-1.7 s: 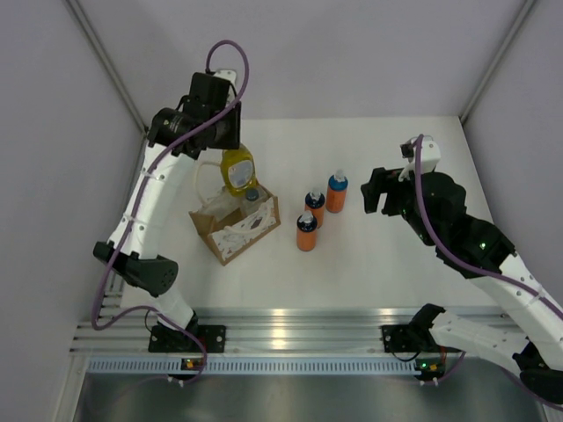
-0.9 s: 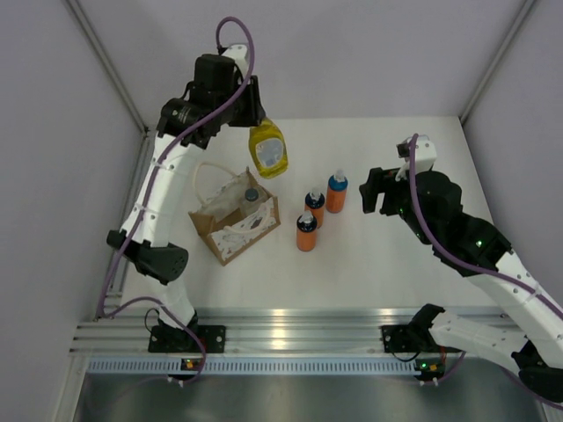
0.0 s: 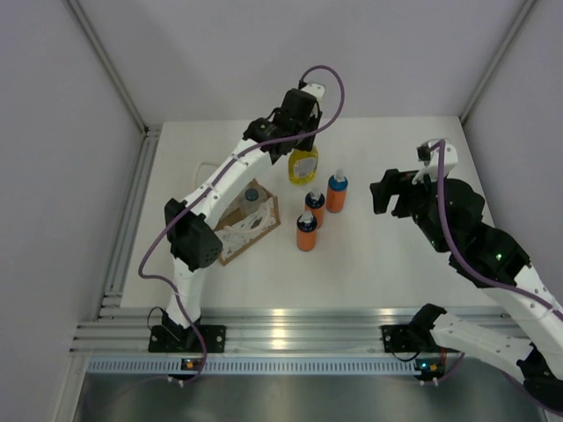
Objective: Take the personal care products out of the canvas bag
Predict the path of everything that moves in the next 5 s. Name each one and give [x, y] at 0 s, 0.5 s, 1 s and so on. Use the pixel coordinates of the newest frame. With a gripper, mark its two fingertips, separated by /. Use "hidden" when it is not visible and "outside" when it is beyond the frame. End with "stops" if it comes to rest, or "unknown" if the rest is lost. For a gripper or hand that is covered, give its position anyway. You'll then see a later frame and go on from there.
clear bottle with dark cap: [251, 209] [251, 209] [251, 209] [251, 209] [251, 209] [251, 209] [251, 209] [251, 209] [251, 209] [249, 207] [244, 196]
robot's left gripper: [299, 137]/[309, 140] [298, 151]/[307, 154] [296, 151]/[308, 154] [277, 136]/[309, 141] [230, 142]/[267, 145] [236, 192]/[265, 202] [235, 197]/[260, 204] [239, 196]/[261, 203] [243, 200]/[263, 206] [244, 201]/[259, 206] [232, 195]/[248, 199]
robot's right gripper: [373, 184]/[406, 179] [377, 183]/[410, 179] [377, 183]/[411, 178] [370, 184]/[404, 179] [338, 175]/[369, 166] [332, 178]/[362, 168] [332, 179]/[362, 169] [332, 179]/[362, 169] [328, 184]/[359, 172] [326, 195]/[356, 182] [329, 193]/[360, 181]

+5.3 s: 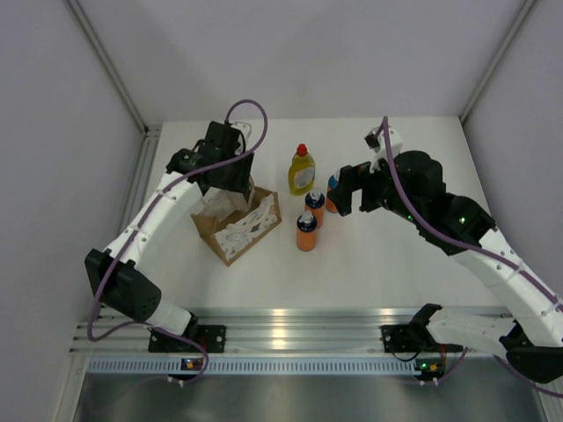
clear bottle with dark cap: [241, 191] [232, 164] [249, 168] [268, 188] [276, 225] [290, 253] [318, 263] [338, 262] [346, 258] stops
robot's left gripper: [228, 182]/[245, 186] [211, 150]/[231, 151] [227, 149]/[245, 151] [254, 163]/[267, 165] [268, 217]/[284, 224] [279, 239]/[295, 250] [315, 254]/[330, 264] [337, 250]/[351, 261] [342, 245]/[358, 259] [324, 206]/[354, 223] [208, 165]/[246, 160]
robot's right gripper: [329, 193]/[361, 180] [332, 195]/[363, 183] [336, 197]/[368, 185] [341, 194]/[375, 183] [354, 184]/[392, 179] [355, 182]/[392, 178] [387, 176]/[425, 183] [415, 174]/[454, 187] [418, 176]/[458, 187] [417, 176]/[458, 184] [437, 187]/[483, 193]

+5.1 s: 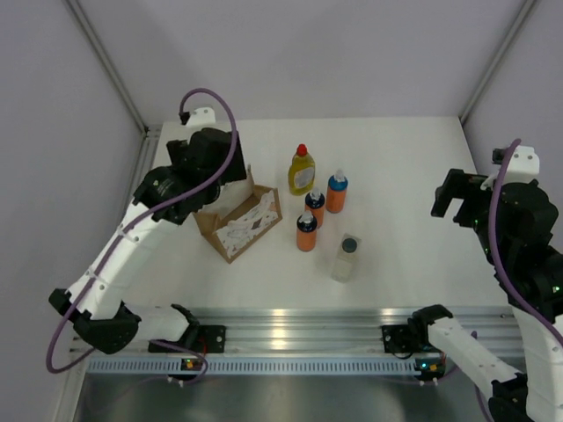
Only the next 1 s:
robot's left gripper: [196, 168]/[234, 162] [135, 216]/[175, 201] [132, 232]/[170, 217]
robot's right gripper: [439, 188]/[485, 194] [445, 208]/[492, 213] [446, 213]/[493, 217]

